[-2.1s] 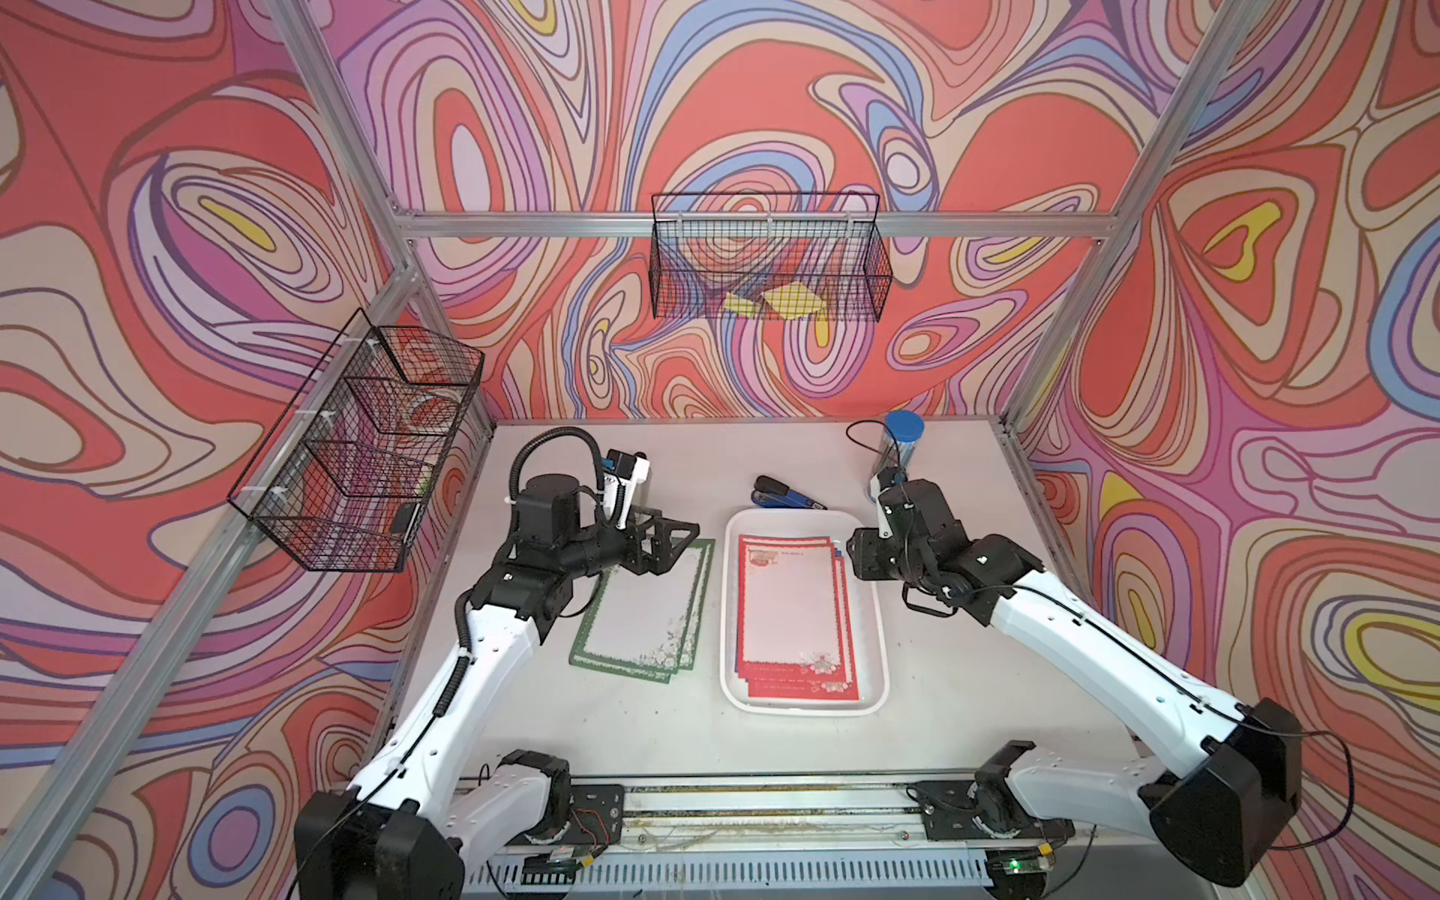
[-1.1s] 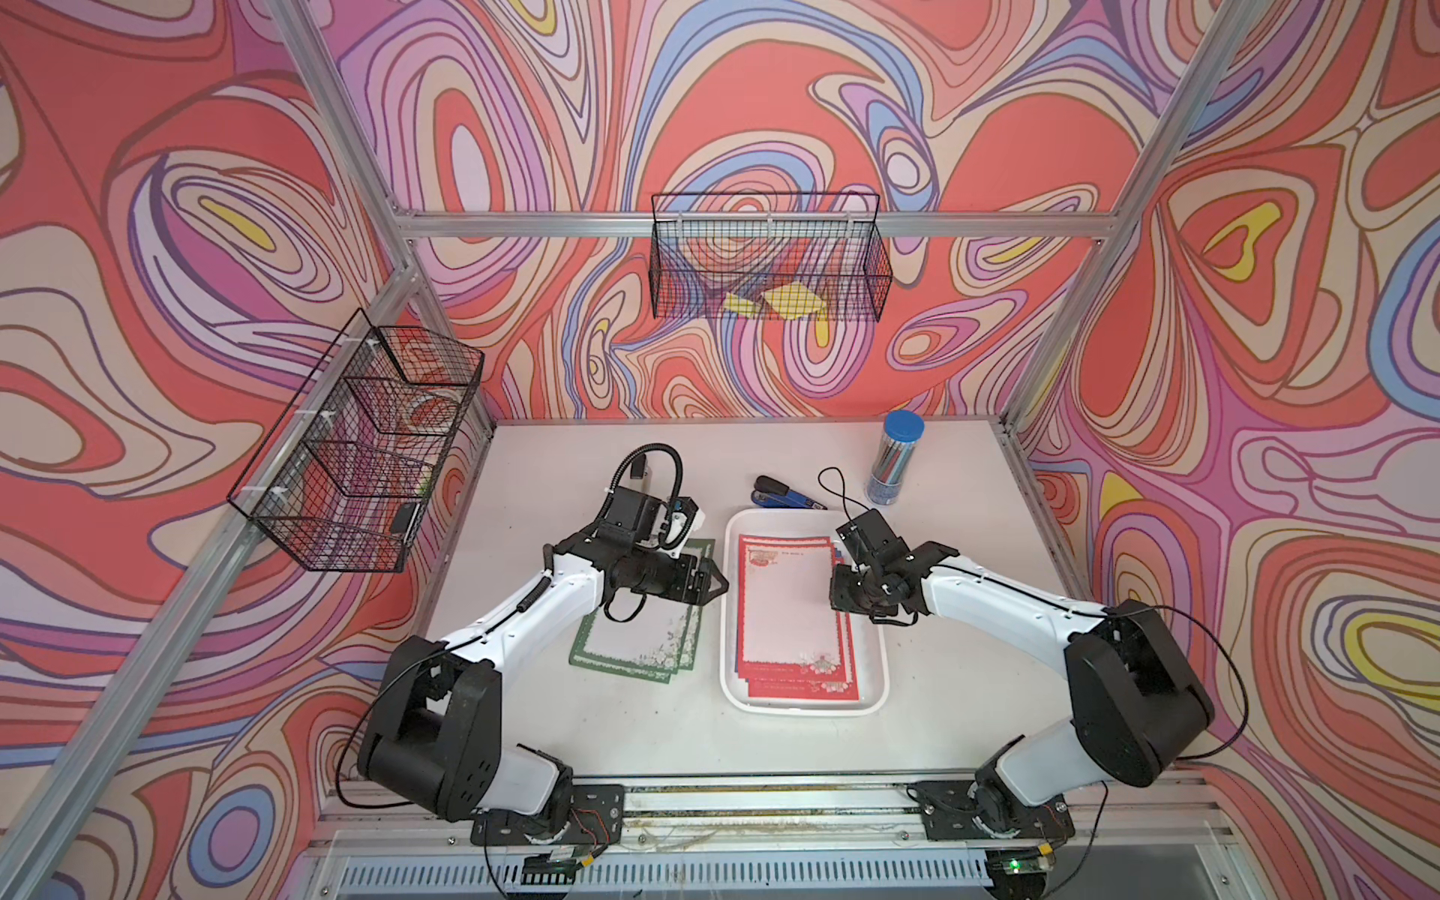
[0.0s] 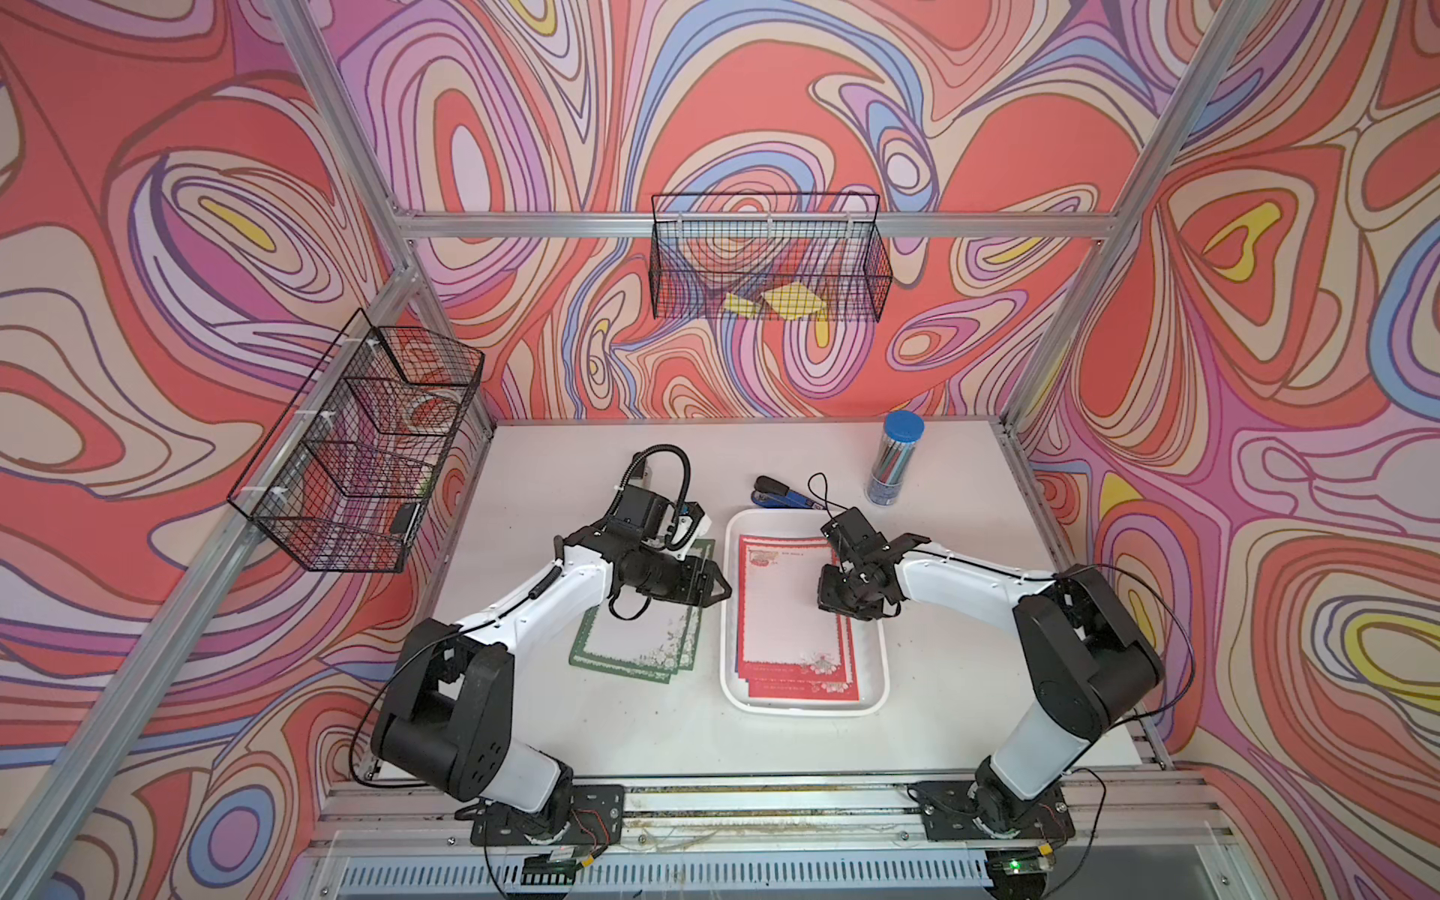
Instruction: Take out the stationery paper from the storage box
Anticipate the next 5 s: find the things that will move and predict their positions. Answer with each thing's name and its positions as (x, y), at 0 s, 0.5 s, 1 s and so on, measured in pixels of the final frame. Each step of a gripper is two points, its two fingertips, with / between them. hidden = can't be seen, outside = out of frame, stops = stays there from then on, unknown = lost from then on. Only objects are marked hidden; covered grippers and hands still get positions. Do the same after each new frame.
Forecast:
robot's left gripper: (699, 589)/(729, 594) (698, 590)/(729, 594) (698, 590)/(729, 594) (698, 590)/(729, 594) (699, 588)/(730, 592) (699, 588)/(730, 592) (700, 589)/(731, 593) (701, 590)/(732, 594) (701, 592)/(732, 596) (706, 584)/(727, 586) (756, 567)/(787, 571)
robot's right gripper: (820, 601)/(842, 607) (821, 602)/(838, 607) (819, 593)/(843, 600) (820, 602)/(839, 607) (820, 600)/(835, 605) (820, 596)/(840, 601) (817, 603)/(830, 606) (813, 597)/(821, 599) (808, 594)/(830, 600) (815, 587)/(849, 593) (818, 560)/(852, 567)

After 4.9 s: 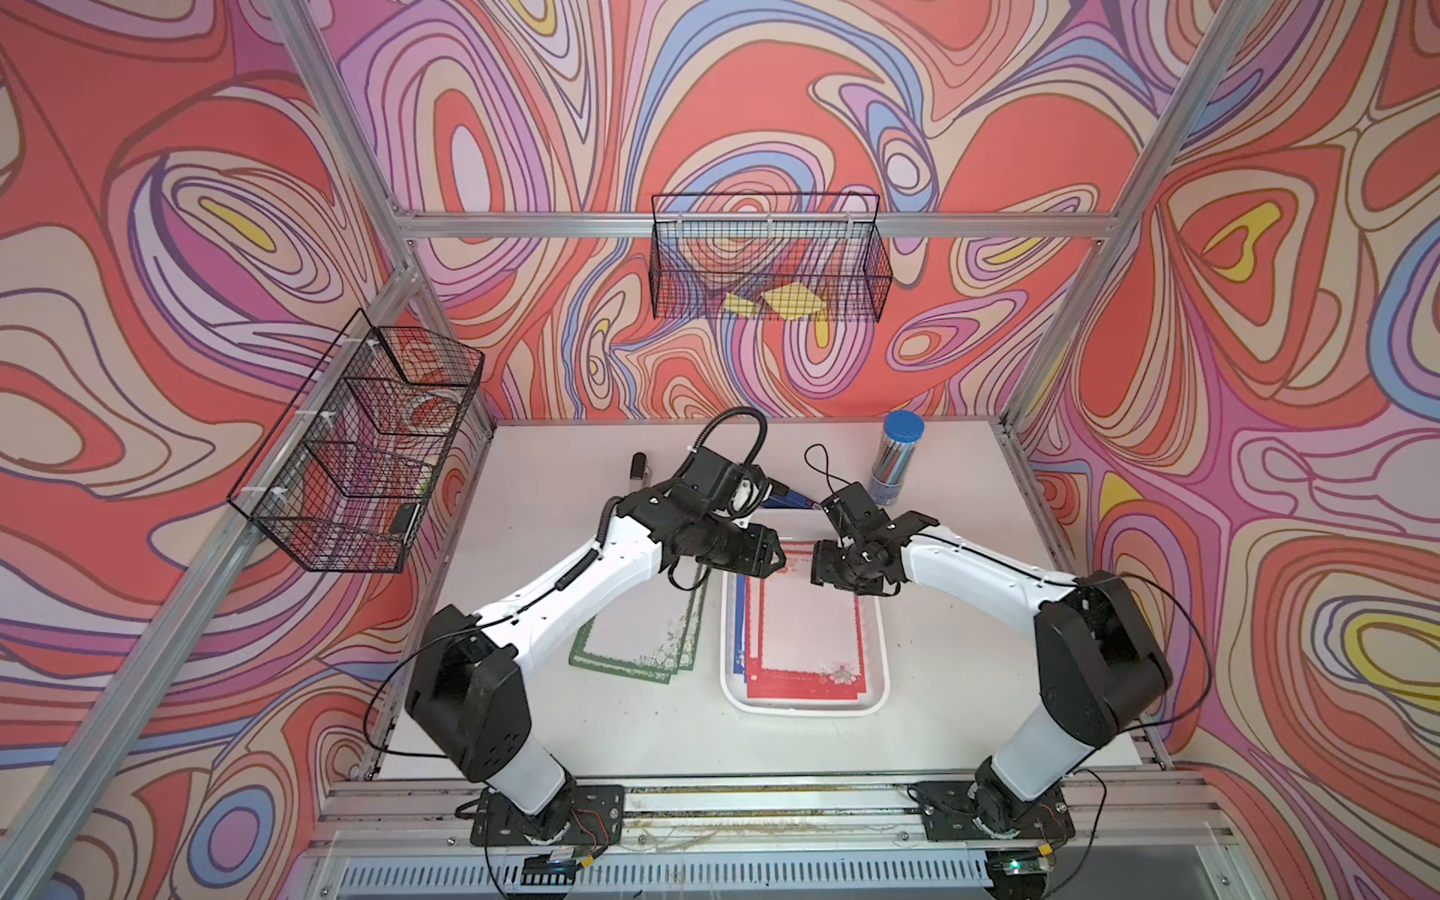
red-bordered stationery sheet: (808, 617) (808, 617) (808, 617) (808, 617) (808, 617) (814, 617) (821, 618) (828, 617) stops
robot's left gripper: (754, 557)/(783, 562) (754, 590)/(788, 591) (755, 602)/(787, 603) (764, 605)/(795, 604) (757, 607)/(788, 606) (768, 608)/(794, 607) (777, 607)/(792, 605) (788, 597)/(796, 596) (795, 609)/(804, 607) stops
robot's right gripper: (813, 572)/(847, 579) (856, 557)/(893, 565) (858, 571)/(894, 580) (852, 585)/(882, 595) (848, 583)/(878, 594) (846, 584)/(873, 594) (847, 584)/(873, 594) (847, 583)/(873, 594) (848, 583)/(874, 593) (856, 581)/(877, 589) (864, 582)/(870, 584)

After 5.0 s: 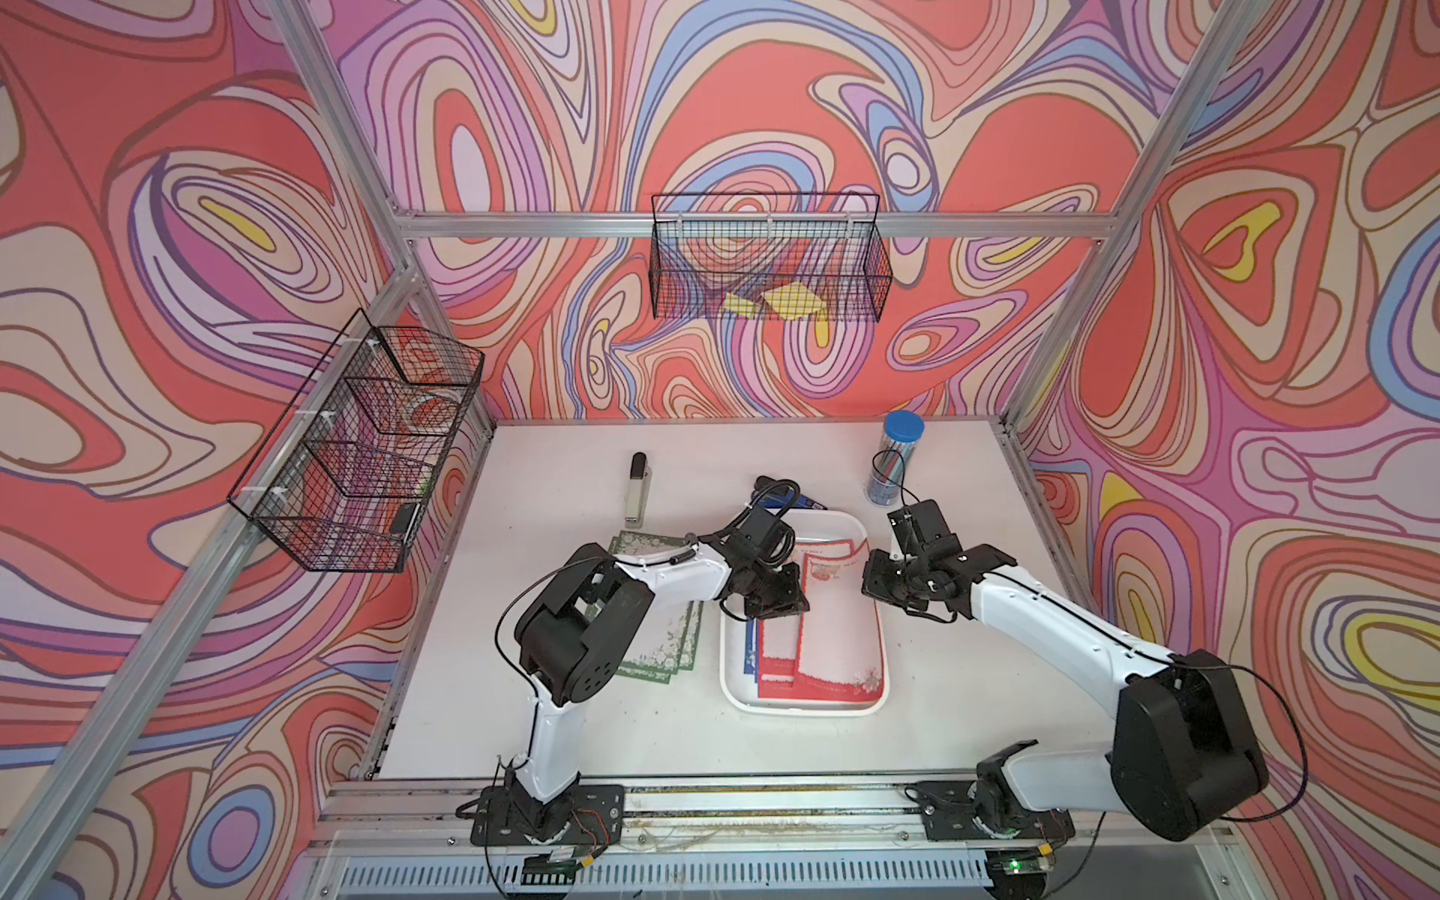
red-bordered stationery sheet: (839, 619) (839, 617) (851, 550) (837, 487) (819, 468) (821, 472) (838, 472) (838, 485) (815, 482) (806, 480) (735, 518)
robot's left gripper: (801, 610)/(809, 608) (804, 609)/(812, 606) (781, 543)/(812, 539) (748, 497)/(768, 515) (742, 489)/(755, 532) (740, 491)/(748, 542) (746, 489)/(753, 533) (755, 486)/(755, 531) (760, 497)/(756, 516) (755, 495)/(755, 495) (700, 521)/(700, 521)
robot's right gripper: (864, 582)/(869, 584) (864, 584)/(868, 585) (867, 510)/(867, 510) (867, 461)/(867, 461) (869, 440)/(869, 440) (885, 445)/(885, 445) (888, 453)/(888, 452) (912, 454)/(912, 453) (884, 449)/(884, 449) (879, 440)/(880, 436) (873, 425)/(900, 398)

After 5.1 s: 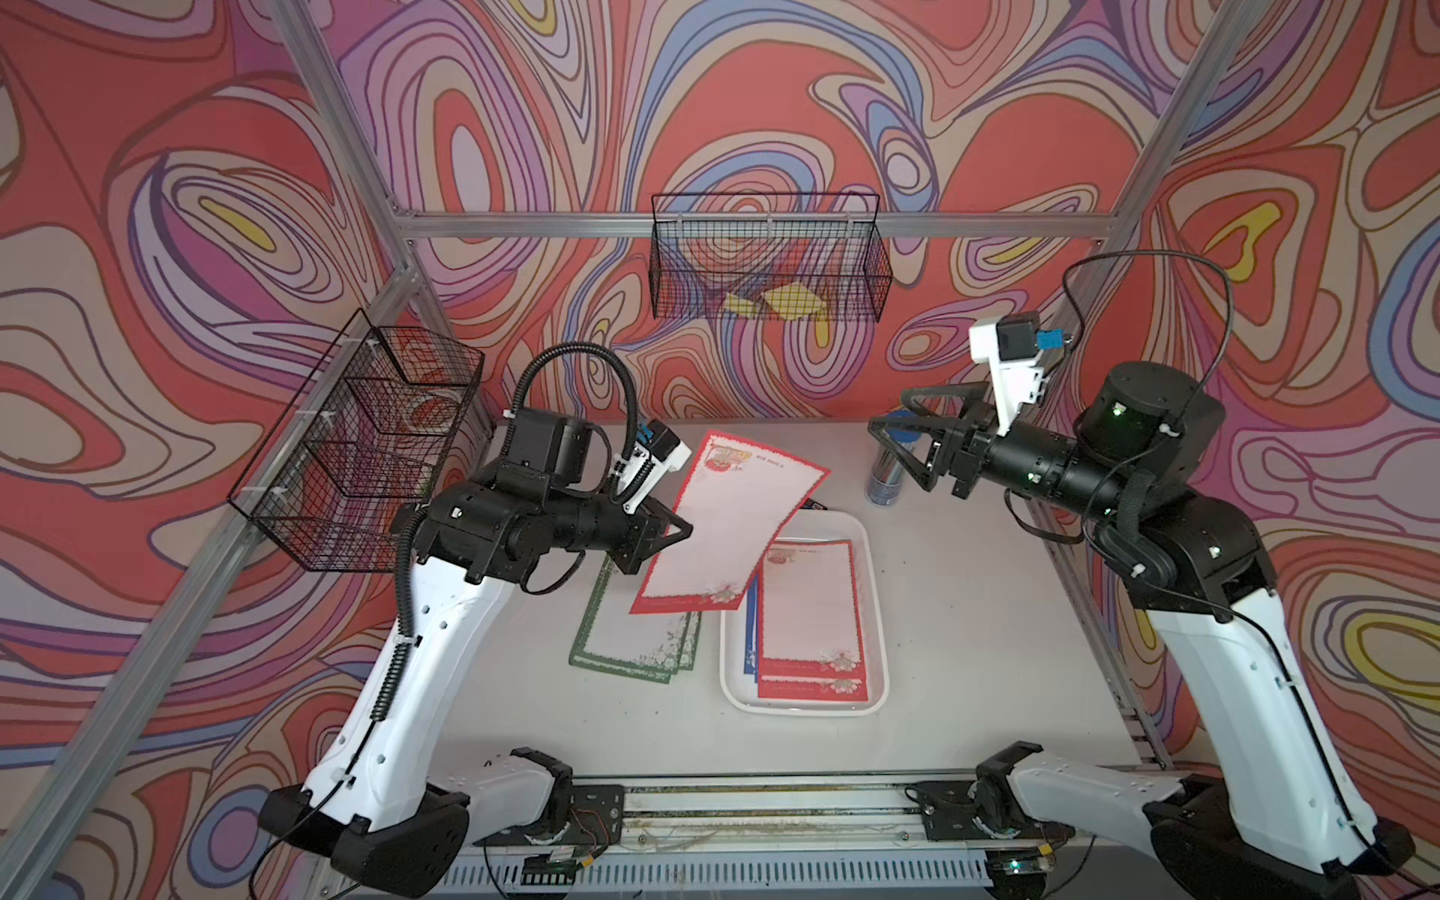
red-bordered stationery sheet: (724, 524) (664, 560) (652, 569) (648, 583) (645, 590) stops
robot's left gripper: (688, 530)/(689, 530) (647, 555)/(648, 555) (639, 559)/(639, 559) (635, 565)/(635, 565) (621, 574)/(622, 574) (602, 580)/(615, 580) (576, 571)/(598, 573) (576, 511)/(600, 513) (644, 530)/(665, 531) (682, 546)/(698, 545) (716, 561)/(735, 563)
robot's right gripper: (870, 422)/(899, 396) (859, 420)/(894, 401) (870, 418)/(910, 404) (865, 427)/(906, 414) (863, 431)/(904, 420) (866, 429)/(907, 418) (867, 443)/(909, 437) (863, 508)/(903, 511) (830, 560)/(874, 566) (806, 585)/(848, 593) (793, 586)/(833, 595)

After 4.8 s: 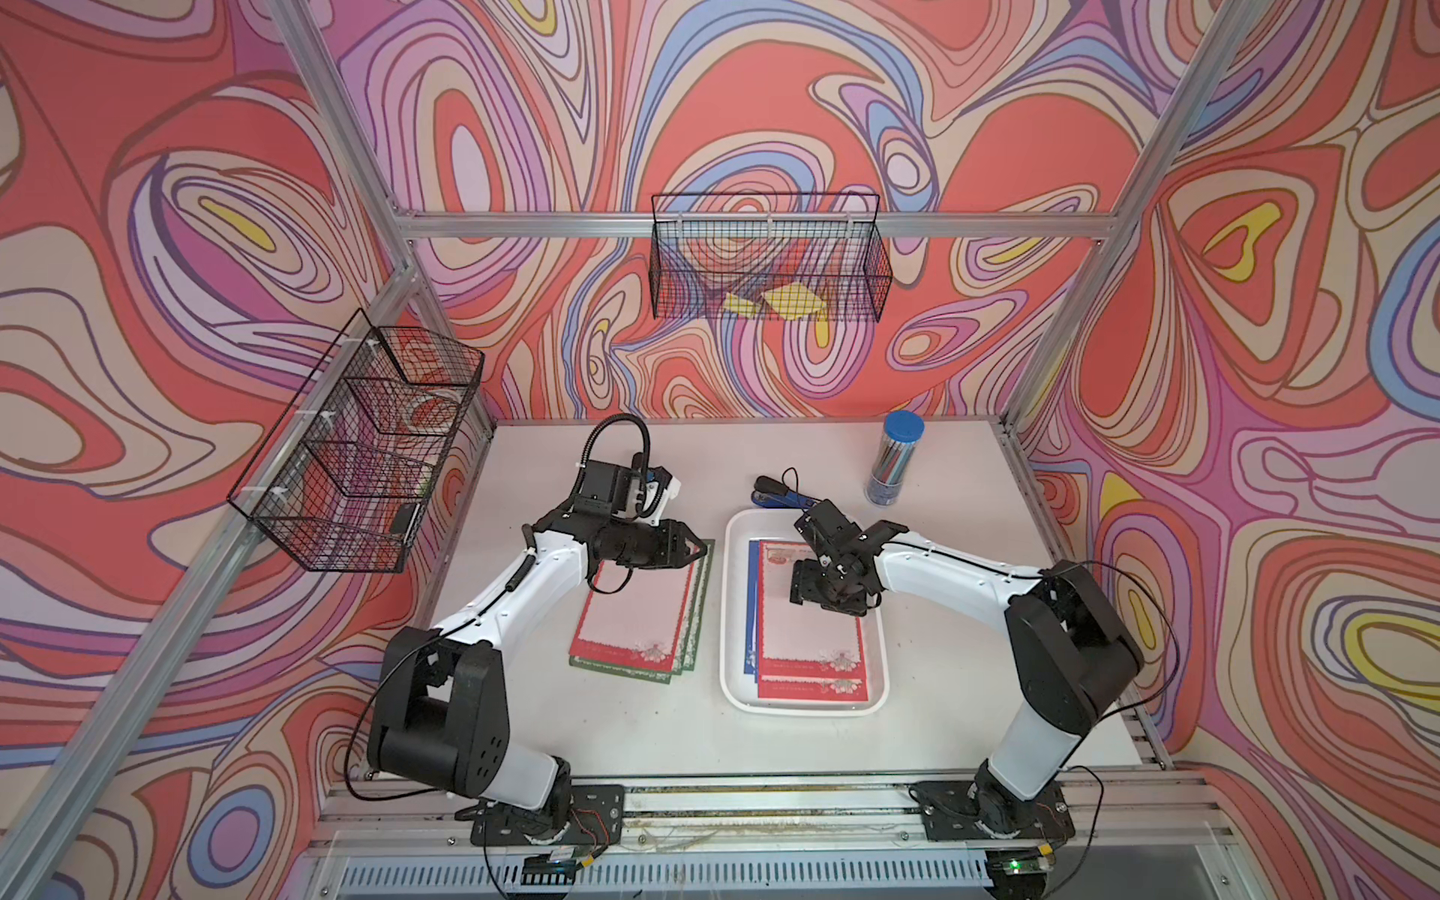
robot's left gripper: (690, 552)/(706, 551) (734, 571)/(755, 572) (752, 582)/(771, 580) (760, 592)/(779, 590) (759, 594)/(779, 593) (759, 597)/(780, 595) (759, 597)/(780, 596) (766, 597)/(784, 595) (776, 597)/(790, 595) stops
robot's right gripper: (795, 595)/(836, 604) (793, 575)/(835, 583) (834, 551)/(878, 559) (855, 559)/(898, 568) (851, 565)/(894, 574) (850, 565)/(894, 574) (850, 565)/(894, 574) (850, 565)/(893, 575) (848, 567)/(890, 576) (846, 567)/(886, 577) (842, 572)/(875, 580)

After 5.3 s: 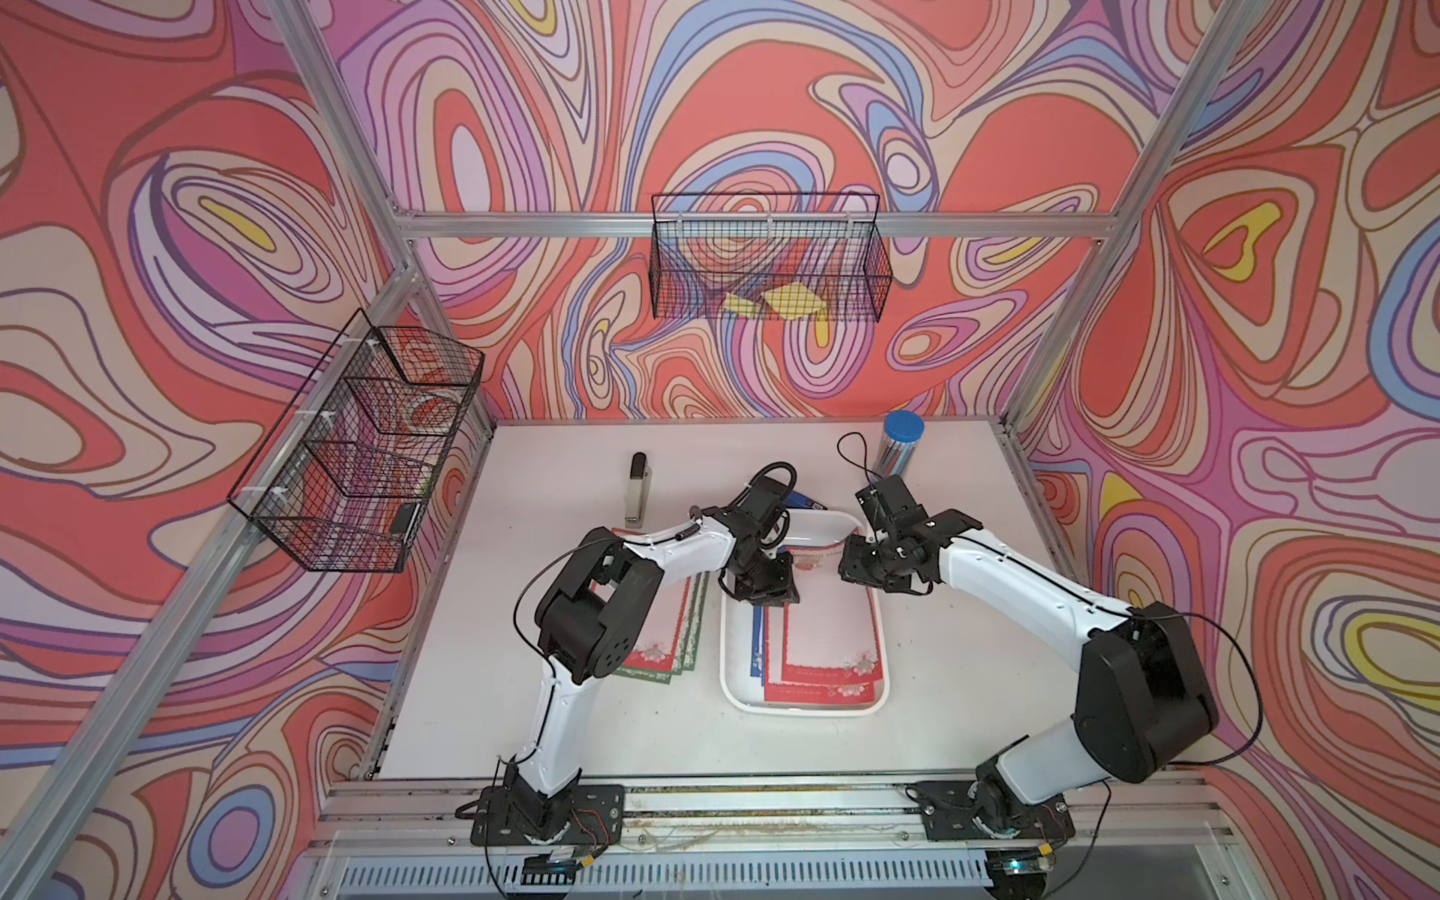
red-bordered stationery sheet: (830, 612) (829, 611) (832, 592) (841, 528) (762, 513) (682, 499) (620, 532) (628, 571) (634, 593) stops
robot's left gripper: (785, 604)/(799, 601) (786, 604)/(799, 601) (782, 598)/(802, 594) (741, 495)/(763, 493) (629, 487)/(656, 493) (549, 513)/(581, 516) stops
robot's right gripper: (840, 569)/(865, 575) (835, 577)/(858, 583) (845, 564)/(846, 564) (855, 490)/(856, 490) (808, 456)/(808, 455) (717, 456)/(718, 456) (625, 508)/(626, 508) (637, 544)/(637, 544) (658, 563)/(658, 563) (662, 566)/(675, 572) (664, 565)/(687, 575)

